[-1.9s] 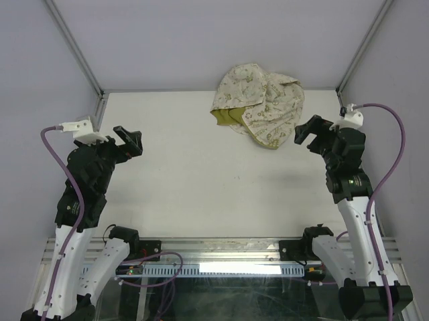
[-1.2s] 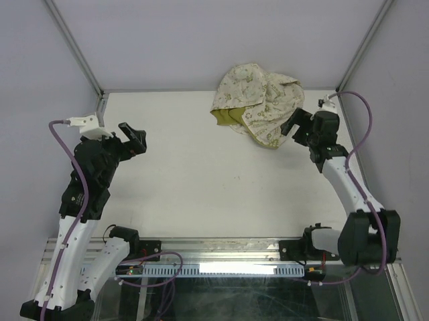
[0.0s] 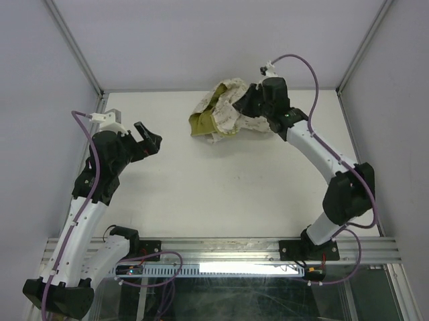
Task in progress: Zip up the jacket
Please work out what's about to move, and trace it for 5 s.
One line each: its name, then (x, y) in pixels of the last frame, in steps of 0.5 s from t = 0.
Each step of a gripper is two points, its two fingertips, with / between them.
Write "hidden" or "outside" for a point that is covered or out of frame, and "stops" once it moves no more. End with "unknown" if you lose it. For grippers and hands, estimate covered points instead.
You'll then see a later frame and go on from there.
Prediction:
cream patterned jacket with olive lining: (232, 112) (208, 154) (218, 174) (218, 174) (219, 174) (221, 172) (221, 171) (220, 170) (216, 140) (208, 120) (198, 156)
robot's left gripper: (138, 144)/(160, 137) (135, 140)/(158, 134) (148, 160)/(168, 151) (178, 172)/(197, 161) (185, 174)/(204, 166) (163, 175)/(181, 166) (171, 156)/(192, 149) (189, 165)/(209, 158) (181, 110)/(182, 110) (162, 93)/(163, 93) (138, 153)/(150, 152)
robot's right gripper: (234, 105)/(234, 105) (228, 86)/(231, 86) (240, 128)/(257, 128) (219, 172)/(237, 164) (229, 191)/(243, 184) (276, 160)/(276, 160) (283, 156)/(283, 156) (275, 158)/(275, 158) (283, 125)/(283, 125) (264, 113)/(264, 113) (247, 166)/(258, 165)

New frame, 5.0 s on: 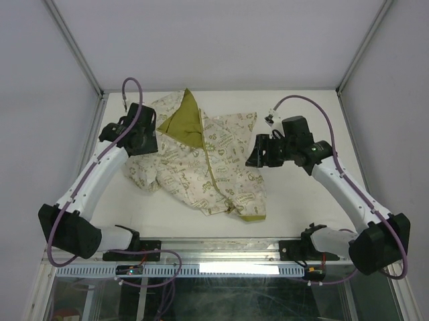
robot's left gripper: (138, 152)/(151, 150) (201, 166)/(217, 165) (180, 191)/(192, 187) (168, 175)/(182, 169) (203, 194)/(218, 191) (170, 200)/(183, 193) (182, 194)/(197, 189) (184, 197)/(199, 192) (190, 192)/(205, 187) (203, 192)/(216, 187) (210, 191)/(222, 186)
robot's right gripper: (246, 164)/(257, 163) (229, 171)/(241, 169) (242, 159)/(253, 160) (249, 152)/(261, 154) (239, 199)/(249, 199) (247, 203)/(258, 203) (238, 211)/(247, 207) (238, 218)/(248, 214) (237, 211)/(237, 211) (225, 200)/(225, 200) (225, 195)/(225, 195)

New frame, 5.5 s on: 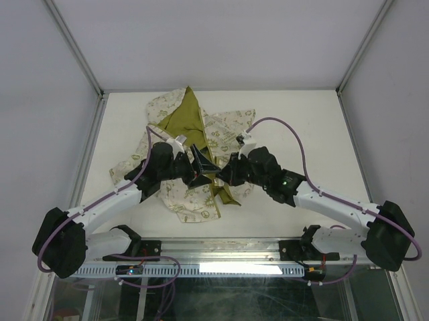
robot's left gripper: (211, 180)/(220, 169) (213, 181)/(218, 167) (211, 178)/(213, 167) (209, 175)/(209, 166) (209, 172)/(209, 169) (208, 172)/(208, 171) (204, 168)/(204, 168) (213, 177)/(215, 180) (205, 158)/(214, 165) (207, 158)/(215, 157) (216, 155)/(216, 155)
robot's right gripper: (216, 175)/(216, 175) (212, 171)/(212, 171) (211, 172)/(211, 172) (211, 173)/(211, 173) (211, 176)/(211, 176) (210, 175)/(210, 175) (208, 170)/(208, 170) (207, 170)/(207, 170) (208, 165)/(208, 165) (209, 168)/(209, 168) (211, 171)/(215, 167)

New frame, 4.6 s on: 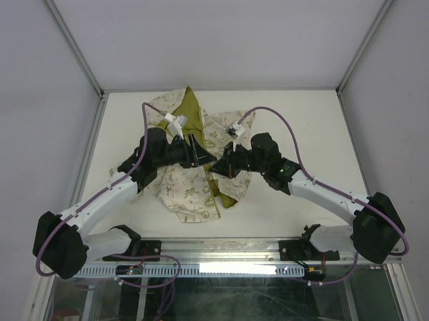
robot's left gripper: (210, 159)/(216, 158) (216, 155)/(216, 155) (220, 155)/(220, 155) (214, 152)/(218, 155) (205, 155)/(212, 158) (202, 178)/(207, 179) (200, 160)/(208, 161) (209, 152)/(210, 152) (203, 169)/(208, 170) (198, 143)/(208, 145) (216, 151)/(220, 153)
robot's right gripper: (209, 169)/(209, 169) (213, 172)/(219, 165) (210, 171)/(217, 162) (212, 169)/(212, 169) (211, 168)/(211, 168) (213, 165)/(213, 165) (212, 164)/(212, 164) (212, 164)/(212, 164) (214, 162)/(214, 162) (215, 167)/(215, 167) (215, 168)/(215, 168)

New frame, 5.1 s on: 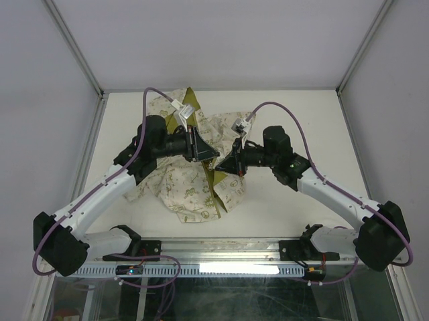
robot's left gripper: (218, 152)/(219, 153) (218, 157)/(218, 157) (214, 155)/(214, 155) (214, 156)/(214, 156) (208, 157)/(211, 157) (195, 182)/(207, 179) (197, 210)/(213, 208) (197, 214)/(214, 212) (202, 215)/(210, 214) (203, 198)/(203, 198) (199, 166)/(199, 166)
robot's right gripper: (215, 168)/(215, 168) (214, 168)/(216, 164) (213, 170)/(215, 164) (212, 171)/(212, 167) (214, 167)/(214, 167) (233, 161)/(233, 161) (237, 167)/(237, 167) (240, 171)/(240, 171) (240, 173)/(240, 173) (240, 174)/(240, 174) (233, 167)/(233, 167)

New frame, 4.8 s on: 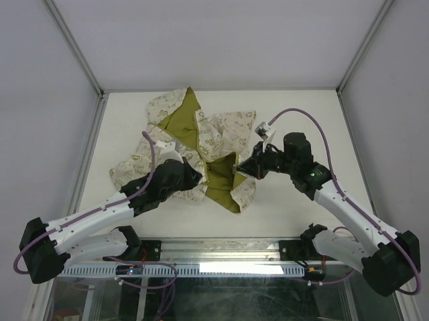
robot's left gripper: (200, 174)/(200, 174) (204, 163)/(204, 163) (209, 163)/(209, 163) (210, 163)/(211, 164) (211, 165)/(211, 165) (209, 166)/(211, 168) (211, 165)/(213, 166) (213, 166)/(213, 166) (213, 165)/(214, 165) (215, 168)/(216, 168) (218, 171)/(218, 171)
robot's right gripper: (237, 168)/(237, 168) (228, 169)/(228, 169) (224, 171)/(224, 171) (224, 170)/(224, 170) (223, 168)/(223, 168) (221, 168)/(221, 168) (219, 169)/(219, 169) (218, 168)/(218, 168) (215, 160)/(215, 160) (225, 163)/(228, 152) (225, 180)/(226, 164)

